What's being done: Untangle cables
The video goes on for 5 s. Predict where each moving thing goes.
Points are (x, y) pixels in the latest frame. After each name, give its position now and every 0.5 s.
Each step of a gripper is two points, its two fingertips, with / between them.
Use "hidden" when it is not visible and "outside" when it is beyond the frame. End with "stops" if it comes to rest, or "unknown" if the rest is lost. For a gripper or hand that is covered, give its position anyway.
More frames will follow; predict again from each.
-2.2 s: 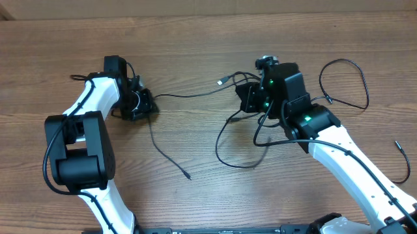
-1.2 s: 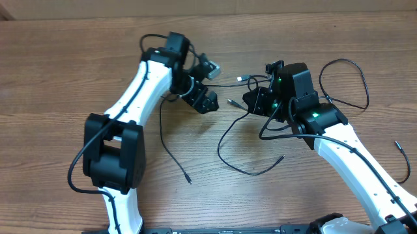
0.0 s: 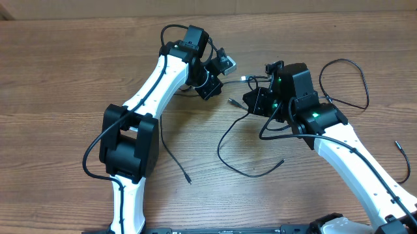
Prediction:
thin black cable with small plugs: (197, 114) (196, 114) (189, 116) (184, 116) (184, 116) (184, 116) (184, 116) (183, 116) (177, 119) (180, 118) (185, 114)
black cable with large USB plug: (248, 129) (247, 127) (244, 125) (244, 125) (244, 125) (244, 125) (244, 125) (246, 125) (253, 124) (278, 121) (285, 118)
robot's left gripper: (218, 91)/(219, 92) (186, 92)/(186, 92) (160, 109)/(161, 109) stops
robot's right gripper: (246, 98)/(246, 98) (246, 100)/(246, 100) (252, 103)/(252, 103) (252, 103)/(252, 103) (252, 103)/(252, 103) (252, 103)/(252, 103) (252, 103)/(252, 103) (252, 103)/(252, 103) (254, 97)/(254, 97) (315, 90)/(315, 90) (305, 101)/(305, 101)

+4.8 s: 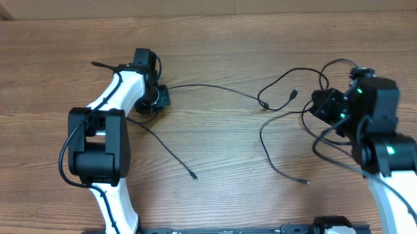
thin black cable with small plugs: (184, 116) (187, 110) (187, 110) (180, 112) (174, 114) (169, 115) (169, 115) (169, 115) (169, 115) (168, 113) (167, 111)
black cable with large USB plug: (291, 117) (276, 120) (284, 110) (290, 110) (296, 110) (301, 110) stops
robot's left gripper: (160, 109)/(160, 109) (160, 109)/(160, 109) (158, 109)/(159, 109) (145, 112)/(145, 112) (145, 112)/(145, 112) (145, 112)/(145, 112) (145, 112)/(145, 112) (145, 112)/(145, 112) (145, 112)/(145, 112) (146, 107)/(146, 106) (136, 104)/(163, 90)
robot's right gripper: (314, 96)/(314, 96) (301, 111)/(301, 111) (315, 74)/(315, 74) (359, 75)/(359, 75) (335, 104)/(346, 111) (314, 93)/(341, 111) (277, 90)/(305, 103) (245, 99)/(274, 106) (238, 104)/(264, 115) stops

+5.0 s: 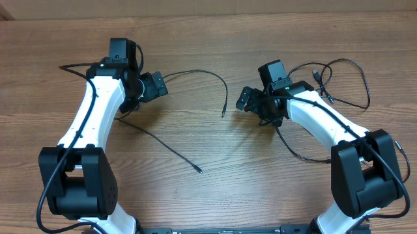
thin black cable with small plugs: (167, 111) (167, 110) (174, 109) (181, 107) (192, 114) (200, 118) (206, 120) (214, 122) stops
robot's left gripper: (136, 104)/(163, 90) (144, 97)/(155, 92) (179, 91)/(180, 91) (177, 82)/(177, 81) (182, 83)/(182, 83) (188, 86)/(188, 85) (169, 101)/(187, 78) (143, 106)/(171, 95) (142, 115)/(168, 105) (143, 131)/(170, 120) (143, 134)/(170, 123)
robot's right gripper: (239, 105)/(264, 116) (238, 105)/(264, 116) (227, 107)/(251, 119) (195, 104)/(211, 110) (179, 102)/(192, 108) (182, 103)/(187, 105) (199, 112)/(199, 112) (231, 107)/(231, 107) stops

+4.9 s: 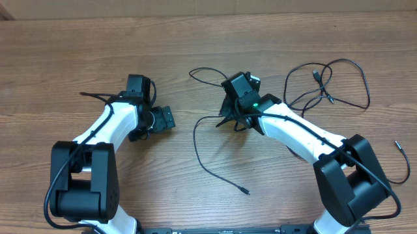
thin black cable with small plugs: (214, 122) (218, 121) (249, 118) (282, 116) (315, 113) stops
robot's left gripper: (143, 134)/(170, 124) (143, 134)/(170, 123) (143, 134)/(170, 123) (143, 133)/(170, 123) (143, 133)/(170, 123) (143, 133)/(170, 123) (143, 133)/(170, 123) (143, 133)/(170, 123) (143, 134)/(170, 123) (137, 131)/(165, 122) (150, 105)/(177, 103)
robot's right gripper: (233, 107)/(233, 107) (231, 100)/(231, 100) (293, 7)/(293, 7) (346, 76)/(346, 76) (351, 107)/(364, 131) (343, 104)/(359, 133) stops

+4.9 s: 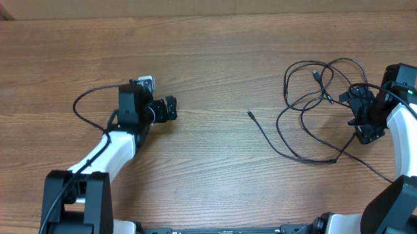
robot's left gripper: (148, 104)/(175, 101) (156, 119)/(184, 127) (149, 136)/(178, 144) (139, 151)/(169, 156) (123, 136)/(158, 140) stops

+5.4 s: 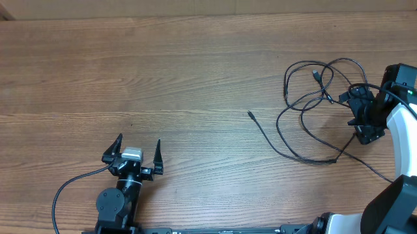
robot's right gripper: (341, 103)/(356, 132) (341, 103)/(356, 132) (341, 103)/(356, 132) (346, 98)/(361, 128) (352, 94)/(367, 125) (359, 85)/(375, 116) (360, 99)/(385, 128) (356, 120)/(373, 142) (367, 135)/(405, 131) (327, 126)/(362, 123) (309, 129)/(340, 132)

